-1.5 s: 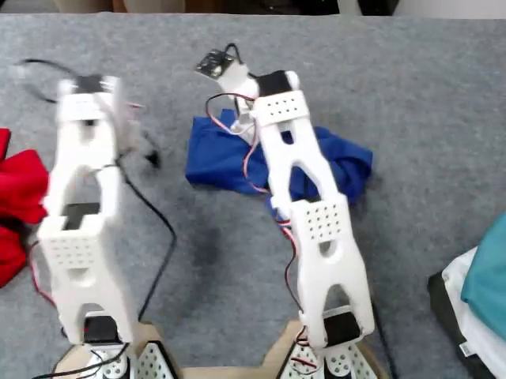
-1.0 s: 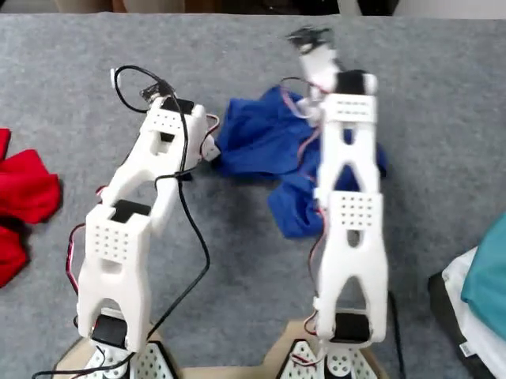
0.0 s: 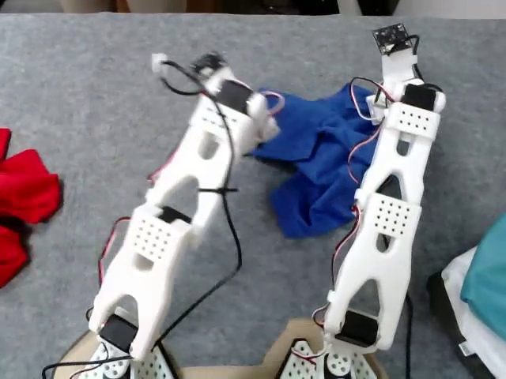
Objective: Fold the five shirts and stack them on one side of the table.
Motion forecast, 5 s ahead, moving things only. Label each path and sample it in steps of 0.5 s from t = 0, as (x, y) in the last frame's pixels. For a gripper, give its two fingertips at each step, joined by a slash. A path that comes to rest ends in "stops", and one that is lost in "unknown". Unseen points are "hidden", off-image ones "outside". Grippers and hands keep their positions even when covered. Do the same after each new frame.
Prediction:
blue printed T-shirt: (326, 154) (324, 153) (321, 153) (320, 152) (313, 152) (261, 148) (252, 148) (249, 147) (260, 145) (302, 141) (300, 138)
left gripper: (266, 150)/(247, 155) (262, 148)/(243, 153) (257, 146)/(239, 151) (244, 146)/(240, 149) (223, 148)/(219, 150) (111, 138)/(107, 141) (102, 99)/(77, 117) (92, 94)/(64, 114) (131, 108)/(108, 124) (236, 133)/(216, 140) (299, 169)/(281, 175)
right gripper: (377, 116)/(383, 115) (377, 116)/(383, 115) (377, 116)/(383, 115) (376, 118)/(382, 118) (376, 118)/(382, 118) (376, 118)/(382, 118) (341, 107)/(362, 102) (273, 125)/(297, 116) (267, 133)/(274, 130) (337, 115)/(343, 113) (352, 113)/(359, 111)

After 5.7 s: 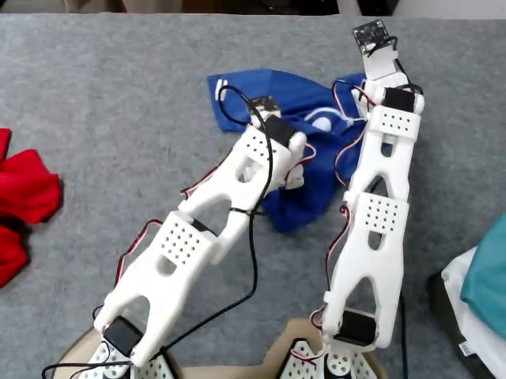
blue printed T-shirt: (303, 139) (269, 143) (213, 152) (210, 151) (208, 151) (208, 151) (208, 151) (207, 149) (206, 148) (208, 149) (219, 157)
left gripper: (288, 187)/(282, 189) (212, 173)/(206, 175) (113, 163)/(108, 166) (157, 156)/(145, 158) (202, 148)/(183, 150) (217, 172)/(201, 172) (202, 181)/(195, 182) (153, 156)/(147, 158) (91, 128)/(85, 131) (51, 107)/(39, 114) (82, 107)/(47, 127)
right gripper: (365, 113)/(372, 111) (367, 114)/(379, 111) (366, 116)/(391, 111) (344, 139)/(370, 138) (321, 163)/(350, 166) (317, 170)/(348, 172) (307, 169)/(337, 171) (303, 177)/(319, 177) (330, 183)/(336, 184) (359, 184)/(368, 187) (356, 172)/(378, 178)

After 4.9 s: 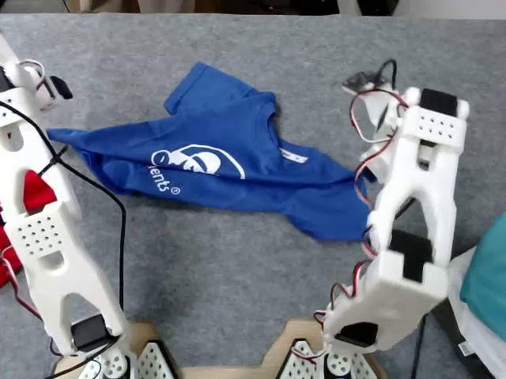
blue printed T-shirt: (219, 157) (219, 157) (219, 157) (219, 157) (220, 154) (221, 150) (223, 147) (225, 145) stops
left gripper: (70, 97)/(36, 121) (128, 148)/(95, 153) (153, 178)/(119, 189) (158, 176)/(129, 192) (163, 183)/(140, 196) (170, 196)/(153, 201) (163, 195)/(135, 206) (153, 177)/(130, 192) (152, 168)/(130, 183) (153, 159)/(131, 174) (171, 154)/(147, 173)
right gripper: (370, 179)/(390, 188) (301, 144)/(330, 138) (268, 135)/(296, 123) (258, 133)/(281, 120) (264, 130)/(279, 120) (274, 125)/(280, 121) stops

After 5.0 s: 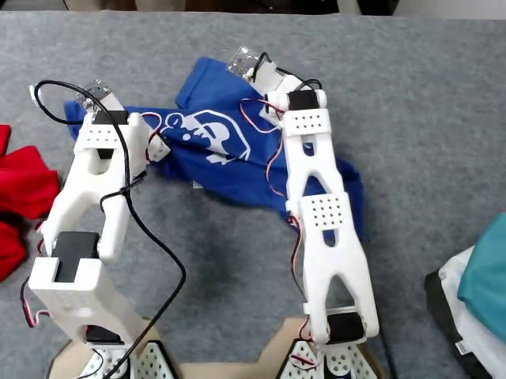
blue printed T-shirt: (227, 145) (226, 145) (224, 146) (216, 151) (203, 162) (199, 168) stops
left gripper: (171, 154)/(147, 173) (162, 153)/(140, 170) (155, 156)/(140, 168) (132, 187)/(125, 191) (111, 239)/(99, 245) (99, 230)/(75, 241) (78, 155)/(49, 176) (79, 115)/(56, 138) (80, 111)/(61, 129) (82, 117)/(71, 126) (94, 126)/(89, 130)
right gripper: (274, 125)/(280, 121) (274, 125)/(280, 121) (274, 125)/(280, 121) (274, 125)/(280, 121) (274, 126)/(281, 121) (278, 117)/(292, 108) (281, 102)/(302, 90) (274, 104)/(295, 92) stops

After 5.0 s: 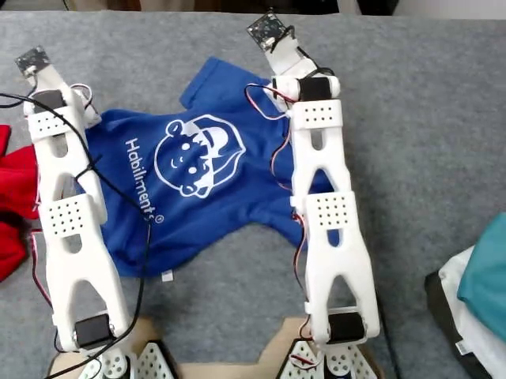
blue printed T-shirt: (200, 168) (202, 171) (201, 175) (202, 182) (206, 189) (206, 189) (206, 190) (208, 192) stops
left gripper: (94, 126)/(89, 130) (80, 148)/(74, 151) (68, 157)/(62, 159) (70, 156)/(65, 159) (71, 156)/(66, 159) (72, 156)/(67, 158) (74, 155)/(68, 157) (76, 153)/(70, 155) stops
right gripper: (277, 106)/(297, 93) (277, 99)/(300, 88) (239, 150)/(247, 147) (251, 181)/(259, 178) (274, 219)/(289, 215) (274, 144)/(298, 135) (259, 135)/(276, 127) (269, 152)/(276, 149) (279, 151)/(289, 147) (273, 131)/(291, 123) (267, 122)/(289, 113)

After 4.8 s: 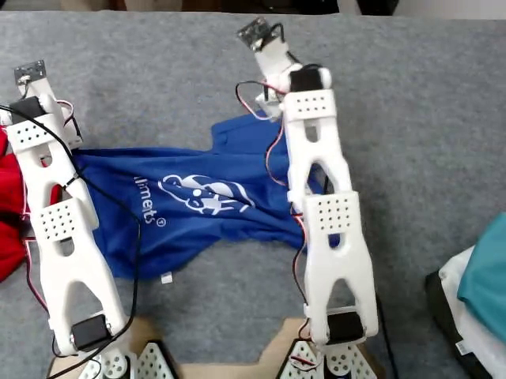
blue printed T-shirt: (209, 193) (209, 193) (209, 193) (209, 189) (221, 169) (244, 136) (266, 146) (277, 179) (277, 204) (264, 157) (256, 130)
left gripper: (77, 152)/(72, 154) (77, 152)/(72, 154) (77, 152)/(72, 154) (79, 150)/(74, 152) (98, 116)/(92, 118) (91, 47)/(83, 51) (38, 38)/(30, 43) (8, 77)/(2, 82) (6, 109)/(0, 114) (65, 71)/(59, 75) (112, 56)/(105, 59)
right gripper: (269, 118)/(292, 109) (265, 128)/(285, 118) (267, 129)/(274, 125) (269, 112)/(276, 108) (295, 63)/(302, 60) (376, 11)/(388, 9) (466, 60)/(477, 60) (499, 126)/(504, 127) (498, 144)/(504, 142) (427, 62)/(435, 60) (377, 14)/(385, 12)

